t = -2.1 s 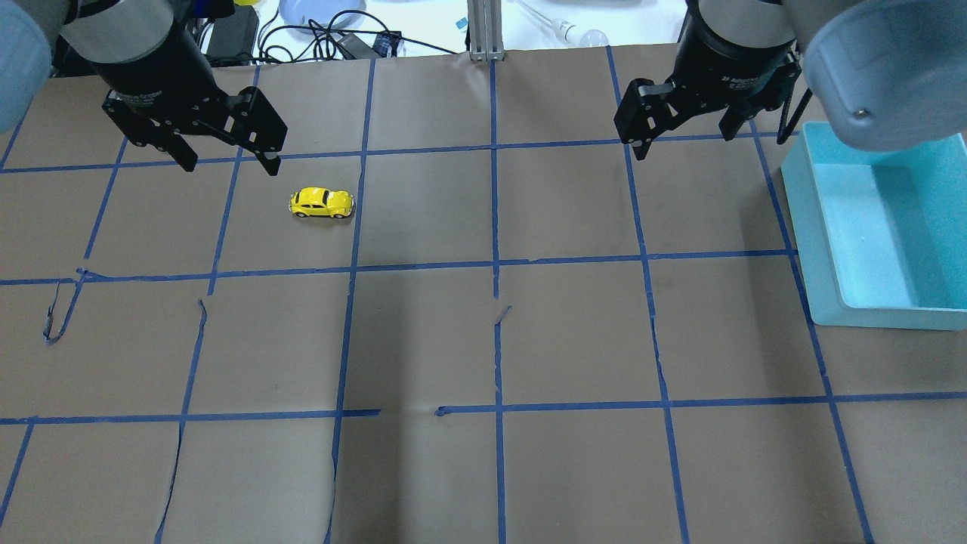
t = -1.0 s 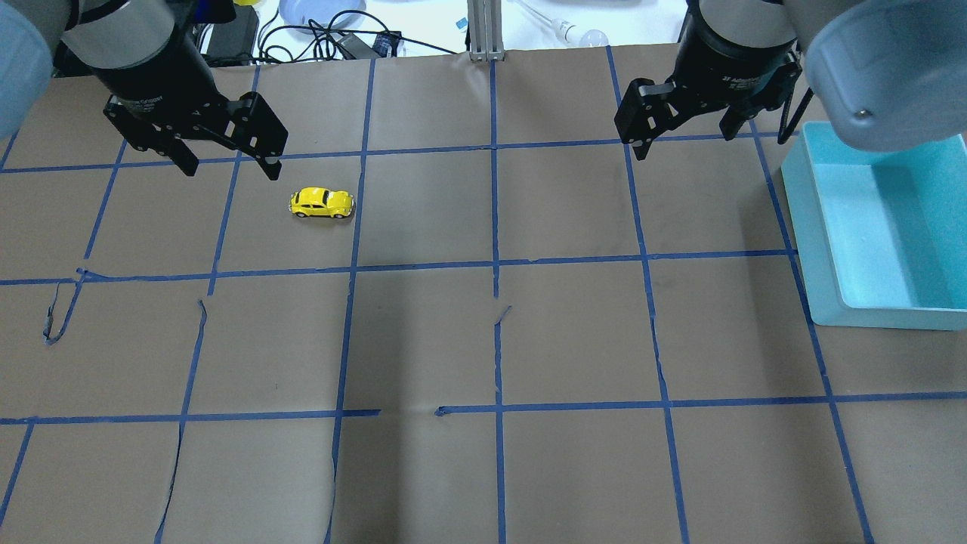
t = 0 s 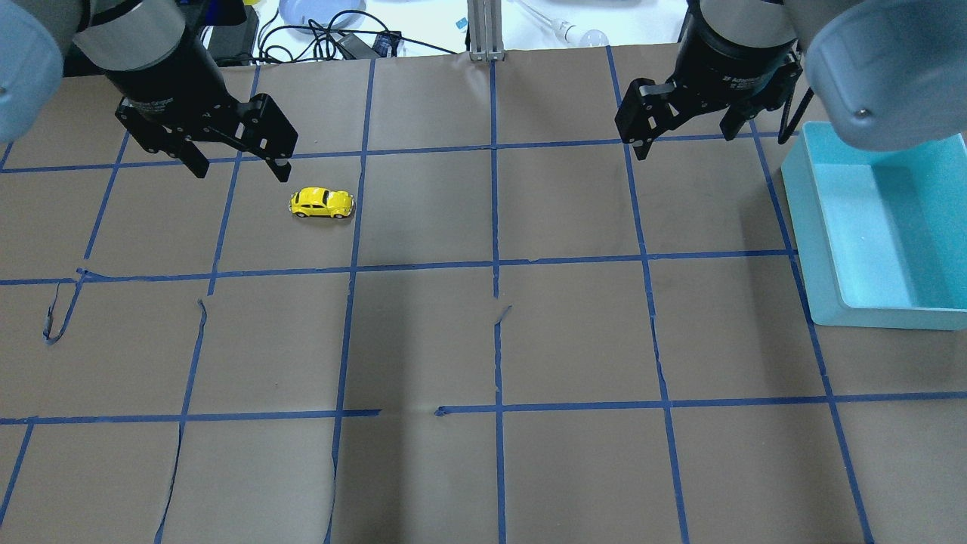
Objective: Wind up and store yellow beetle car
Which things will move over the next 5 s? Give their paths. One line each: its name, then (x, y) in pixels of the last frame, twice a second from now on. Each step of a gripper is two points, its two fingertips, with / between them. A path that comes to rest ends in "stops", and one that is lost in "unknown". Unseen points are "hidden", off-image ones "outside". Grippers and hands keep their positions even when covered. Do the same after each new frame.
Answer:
robot's left gripper: (209, 173)/(283, 175) (208, 174)/(282, 176) (203, 172)/(277, 175) (214, 169)/(286, 152) (239, 185)/(295, 145) (272, 199)/(303, 151) (288, 202)/(308, 156) (308, 214)/(320, 170) (312, 221)/(323, 178) (316, 219)/(324, 186) (318, 207)/(323, 186)

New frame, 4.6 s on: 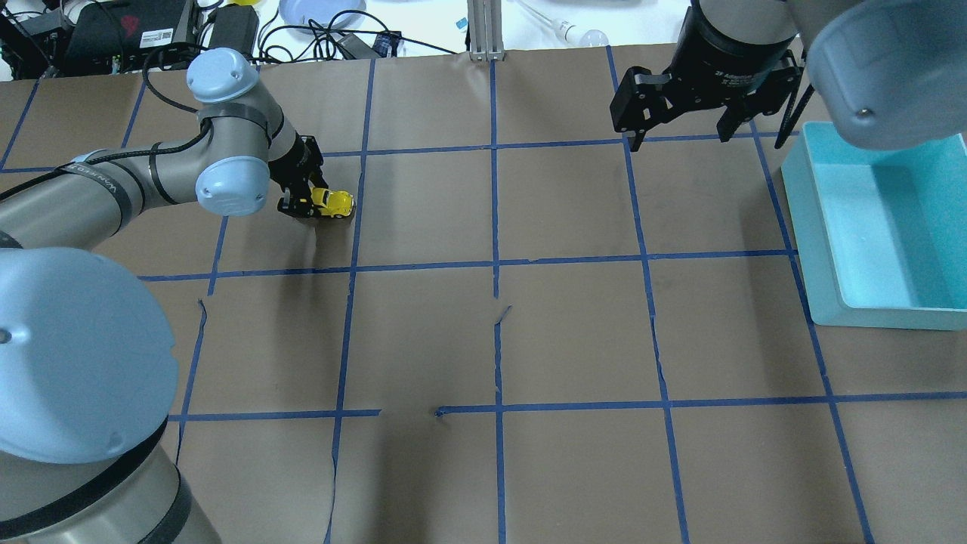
yellow toy beetle car: (322, 202) (340, 195) (359, 192) (370, 198) (366, 199) (356, 199) (346, 199) (331, 201) (317, 201) (301, 202) (284, 204)
robot's left gripper: (316, 216)/(323, 187) (319, 206)/(324, 185) (360, 203)/(362, 182) (368, 209)/(367, 189) (366, 212)/(366, 192) (357, 212)/(358, 193) (341, 210)/(343, 190) (325, 210)/(327, 190) (312, 210)/(314, 191) (297, 212)/(300, 192) (280, 214)/(283, 194)

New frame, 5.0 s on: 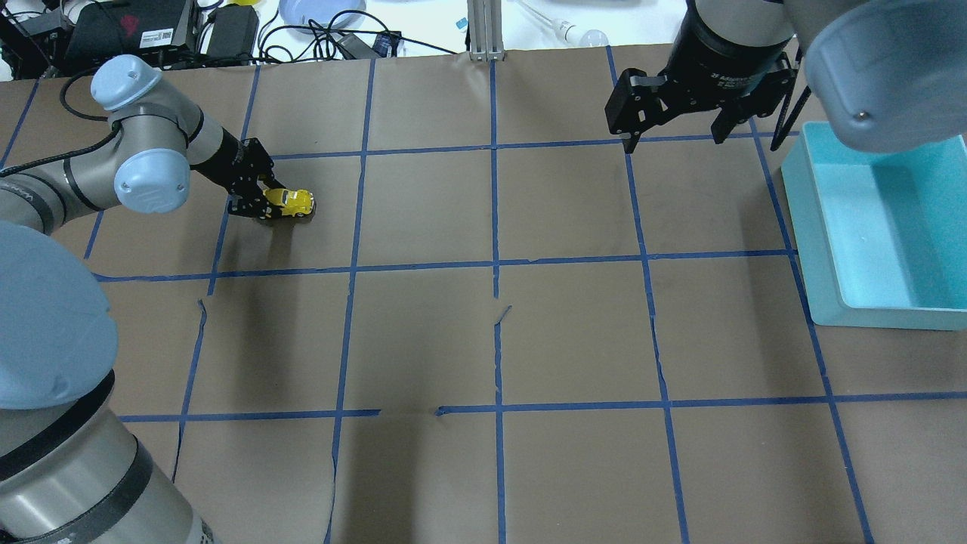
yellow toy beetle car: (284, 204) (272, 204) (360, 196) (484, 186) (684, 168) (745, 160) stops
robot's left gripper: (280, 214)/(283, 194) (267, 215)/(270, 195) (254, 218)/(260, 176) (223, 192)/(248, 146) (182, 163)/(231, 125) (147, 152)/(209, 124) (152, 136)/(226, 116) (202, 142)/(279, 124) (234, 181)/(311, 176) (218, 191)/(296, 190) (193, 196)/(269, 194)
robot's right gripper: (630, 145)/(712, 137) (629, 146)/(711, 137) (629, 146)/(711, 137) (629, 146)/(711, 137) (630, 146)/(712, 138) (630, 146)/(712, 137) (640, 150)/(717, 134) (682, 155)/(735, 119) (724, 154)/(748, 110) (748, 165)/(745, 120) (747, 167)/(738, 125)

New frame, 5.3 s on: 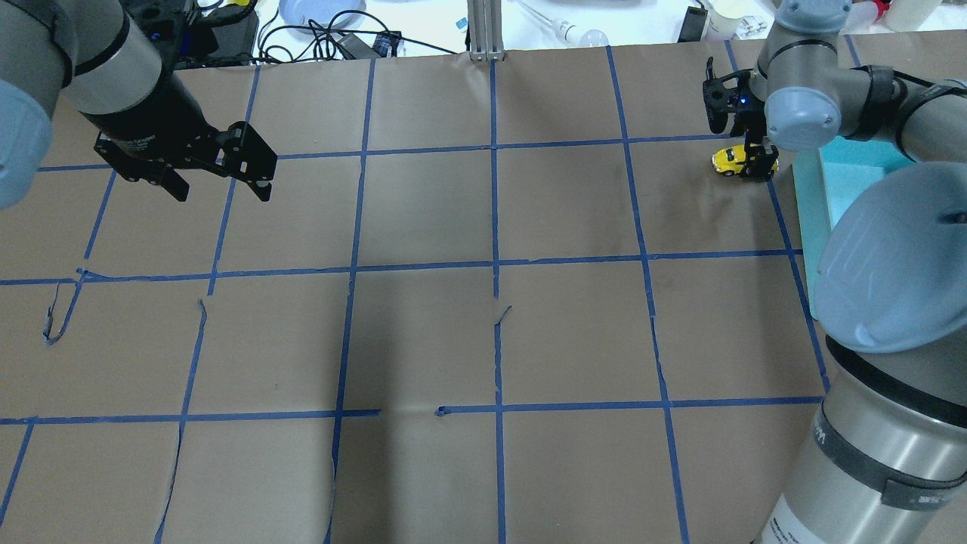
yellow toy beetle car: (745, 160) (745, 160) (749, 147) (796, 135) (867, 167) (894, 204) (884, 230) (881, 237) stops
robot's right gripper: (747, 172)/(739, 133) (748, 169)/(740, 140) (752, 151)/(746, 130) (790, 136)/(783, 113) (888, 168)/(878, 146) (900, 225)/(890, 203) (891, 240)/(881, 218) (929, 210)/(911, 161) (944, 178)/(944, 122) (867, 168)/(910, 125) (715, 145)/(787, 118)

